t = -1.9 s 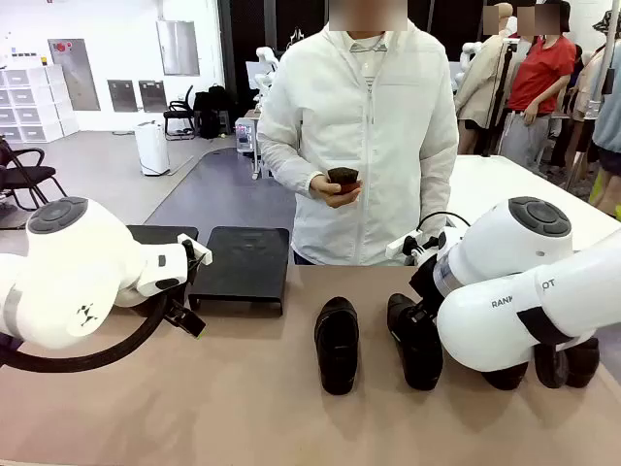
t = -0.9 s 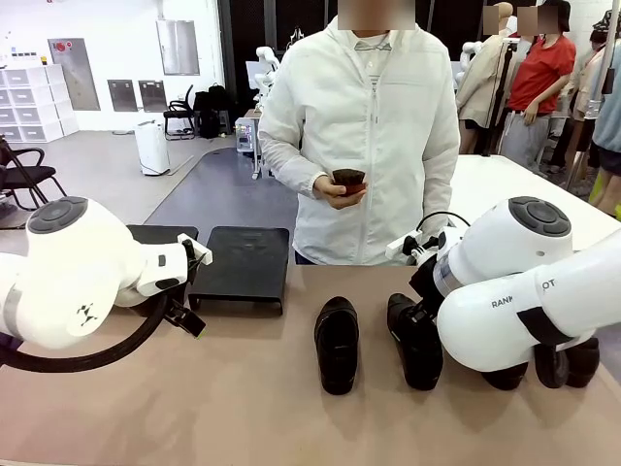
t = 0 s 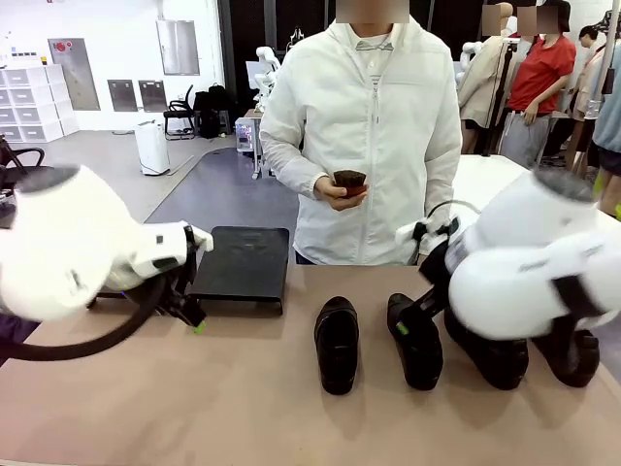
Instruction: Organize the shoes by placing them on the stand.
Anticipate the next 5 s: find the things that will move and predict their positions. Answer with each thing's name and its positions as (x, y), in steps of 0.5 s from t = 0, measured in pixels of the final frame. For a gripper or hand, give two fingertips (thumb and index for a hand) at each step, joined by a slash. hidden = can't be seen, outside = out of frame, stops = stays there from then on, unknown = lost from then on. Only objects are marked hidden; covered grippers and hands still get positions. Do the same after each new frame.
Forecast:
black leather shoe: (337, 345) (337, 345) (337, 345) (337, 345) (337, 345) (342, 319) (350, 276) (353, 232) (345, 216) (343, 210) (345, 208)
red-handled shoe brush: (350, 183) (350, 184) (345, 185) (335, 189) (324, 192) (318, 193) (317, 192) (311, 190) (307, 183) (320, 178) (335, 177)
hand on the left: (346, 191)/(367, 188) (345, 192)/(367, 189) (341, 194)/(363, 191) (327, 197)/(350, 194) (313, 201)/(338, 196) (307, 201)/(332, 197) (306, 200)/(330, 198) (300, 198)/(325, 194) (297, 188)/(321, 186) (311, 181)/(335, 175) (329, 178)/(352, 168)
hand on the right: outside (417, 269)/(424, 280) (410, 262)/(418, 273) (382, 290)/(396, 311) (353, 317)/(373, 350) (350, 306)/(366, 343) (363, 269)/(371, 307) (368, 224)/(370, 259) (357, 205)/(360, 238) (356, 198)/(359, 231) (359, 196)/(361, 229)
robot's left gripper: (199, 327)/(167, 308) (80, 234)/(58, 234) outside outside outside stops
robot's right gripper: (437, 306)/(404, 325) (584, 237)/(550, 234) outside outside outside (605, 258)/(561, 248) (616, 250)/(572, 239) outside/(603, 244) (558, 286)/(517, 281) (539, 323)/(497, 318) (528, 340)/(487, 334)

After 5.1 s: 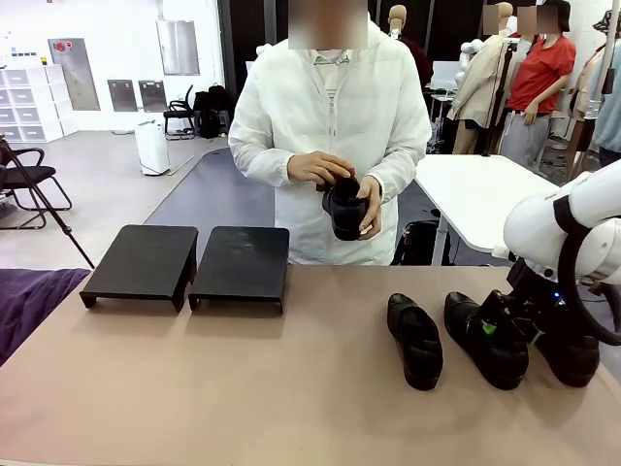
black leather shoe: (345, 208) (350, 207) (352, 205) (355, 206) (355, 207) (355, 208) (353, 231) (351, 287) (348, 344) stops
black leather shoe: (487, 340) (487, 340) (487, 340) (483, 338) (515, 308) (556, 272) (581, 249) hidden hidden (619, 231) (502, 221)
red-handled shoe brush: (336, 178) (340, 178) (339, 176) (318, 173) (315, 178) (315, 185) (316, 189) (318, 190) (320, 190) (332, 191) (336, 191)
hand on the left: (330, 179)/(353, 169) (334, 179)/(356, 169) (333, 177)/(356, 167) (309, 175)/(333, 177) (305, 181)/(327, 186) (307, 189)/(327, 195) (309, 194)/(327, 201) (309, 195)/(329, 200) (309, 196)/(332, 199) (322, 197)/(343, 201) (328, 195)/(347, 199)
hand on the right: (359, 196)/(361, 229) (366, 196)/(367, 229) (368, 193)/(368, 226) (372, 192)/(372, 226) (372, 194)/(371, 228) (370, 195)/(370, 229) (369, 221)/(370, 256) (366, 282)/(372, 320) (363, 343)/(374, 383) (367, 263)/(376, 290) (384, 242)/(379, 264)
robot's right gripper: (527, 341)/(485, 335) (523, 342)/(486, 335) (512, 343)/(494, 340) (504, 341)/(502, 341) (540, 294)/(538, 294) outside (607, 248)/(604, 247) (549, 223)/(547, 222) outside outside (507, 207)/(505, 206)

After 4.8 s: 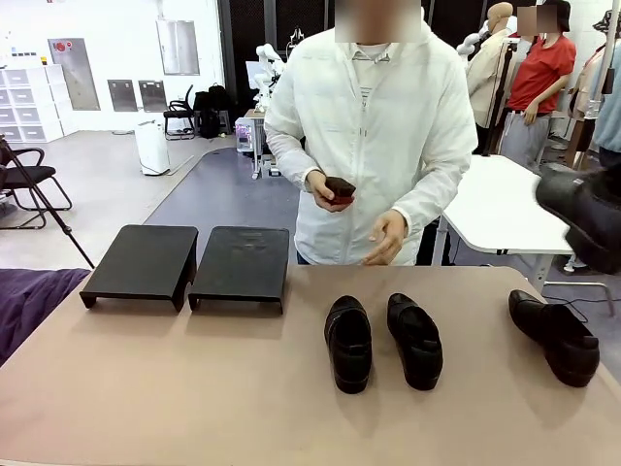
black leather shoe: (416, 341) (416, 341) (416, 341) (416, 341) (416, 341) (416, 341) (416, 341) (416, 341) (417, 336) (415, 264) (393, 209)
black leather shoe: (591, 217) (368, 227) (327, 275) (294, 315) (286, 337) (274, 369) (276, 375) stops
red-handled shoe brush: (341, 191) (330, 190) (328, 190) (327, 190) (325, 190) hidden hidden hidden hidden (347, 193) (339, 192)
hand on the left: (332, 196)/(352, 200) (322, 192)/(340, 198) (324, 190)/(339, 198) (325, 188)/(337, 197) (326, 189)/(341, 197) (332, 189)/(349, 196) outside outside outside (338, 196)/(359, 200) (332, 191)/(352, 199)
hand on the right: (372, 239)/(362, 263) (404, 247)/(404, 265) outside outside outside outside (422, 261)/(428, 280) (433, 287)/(439, 321) (435, 334)/(448, 372) (437, 256)/(448, 297) (409, 192)/(415, 228)
robot's right gripper: (605, 216)/(603, 214) (374, 235)/(372, 234) (315, 314)/(312, 313) (316, 307)/(314, 307) (297, 342)/(295, 342) (294, 368)/(293, 368) (295, 368)/(274, 362) (327, 330)/(279, 318) (311, 349)/(258, 342) (246, 341)/(194, 348) (273, 331)/(221, 332)

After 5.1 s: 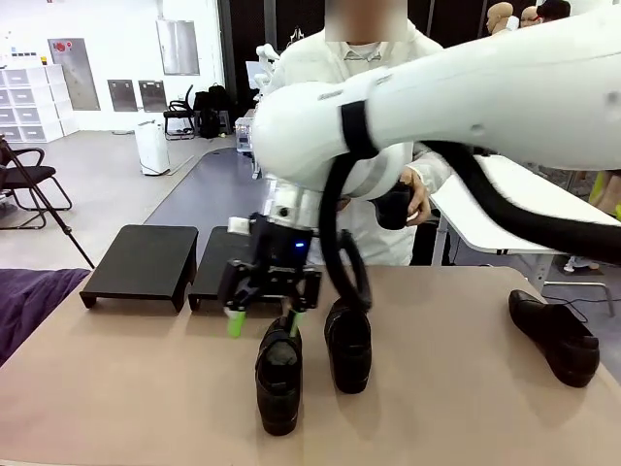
black leather shoe: (387, 199) (374, 196) (375, 195) (376, 197) (378, 199) (385, 201) (396, 200) (398, 201) (399, 198) (401, 194) (403, 190)
red-handled shoe brush: (337, 191) (326, 188) (326, 187) (330, 185) (334, 183) (354, 159) (374, 163) (374, 162) (377, 160) (380, 158) (381, 155)
hand on the left: (331, 190)/(350, 199) (322, 188)/(342, 191) (322, 186)/(342, 190) (325, 184)/(345, 189) (329, 182)/(349, 187) (347, 153)/(365, 167) (370, 165)/(393, 161) (369, 164)/(392, 161) (372, 162)/(395, 158) (374, 160)/(397, 155) (372, 157)/(396, 153)
hand on the right: (403, 181)/(408, 216) (389, 182)/(394, 215) (390, 181)/(397, 213) (390, 183)/(398, 213) (391, 185)/(398, 214) (399, 187)/(406, 216) (413, 187)/(421, 217) (416, 191)/(426, 220) (416, 187)/(427, 216) (418, 183)/(428, 212) (421, 178)/(431, 209)
robot's left gripper: outside outside outside outside outside outside (189, 294)/(142, 295) (273, 327)/(223, 325) (278, 329)/(226, 324) (340, 351)/(288, 355) (341, 371)/(291, 375)
robot's right gripper: (287, 334)/(234, 333) (461, 326)/(424, 303) (599, 339)/(581, 290) (599, 335)/(583, 283) stops

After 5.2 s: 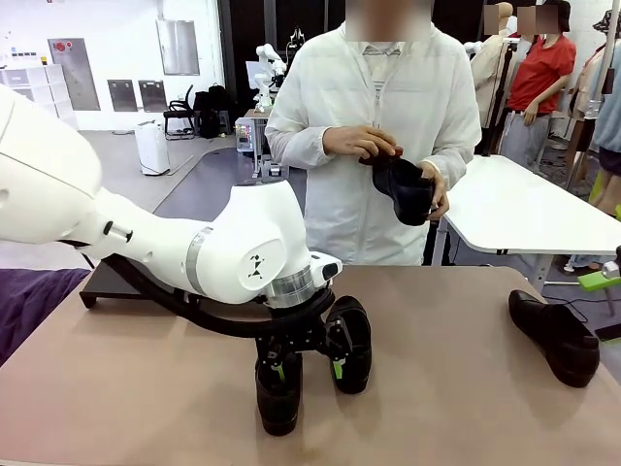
black leather shoe: (279, 376) (279, 376) (279, 376) (272, 368) (244, 332) (155, 296) (160, 300) (199, 263) (216, 243) (214, 247) (215, 253)
robot's left gripper: (339, 374)/(290, 377) (328, 375)/(285, 376) (313, 379)/(294, 378) (299, 379)/(298, 379) (259, 324)/(257, 324) (172, 289)/(170, 289) (177, 294)/(175, 294) (223, 247)/(222, 247) (222, 241)/(221, 240) (227, 249)/(226, 249) (231, 249)/(222, 247)

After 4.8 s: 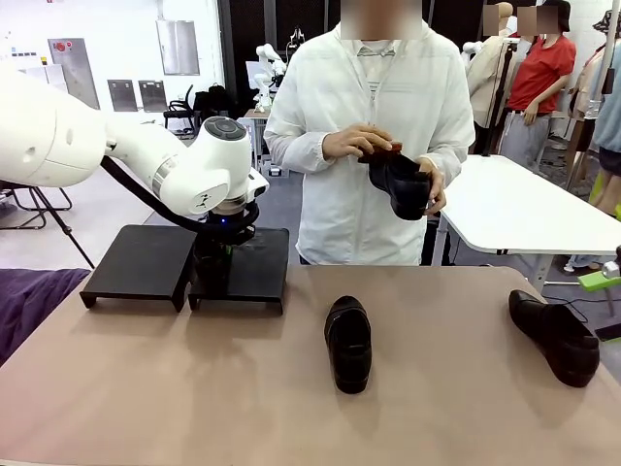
robot's left gripper: (228, 250)/(226, 250) (237, 244)/(216, 240) (226, 213)/(186, 205) (154, 192)/(105, 193) (80, 206)/(57, 234) (121, 259)/(106, 289) (113, 247)/(97, 277) stops
robot's right gripper: (598, 336)/(582, 285) (598, 336)/(582, 285) (598, 336)/(582, 285) (598, 336)/(582, 285) (599, 336)/(582, 285) (599, 336)/(582, 285) (599, 336)/(582, 285) (599, 336)/(582, 285) (597, 335)/(555, 310) (606, 317)/(559, 304) (579, 312)/(536, 305)

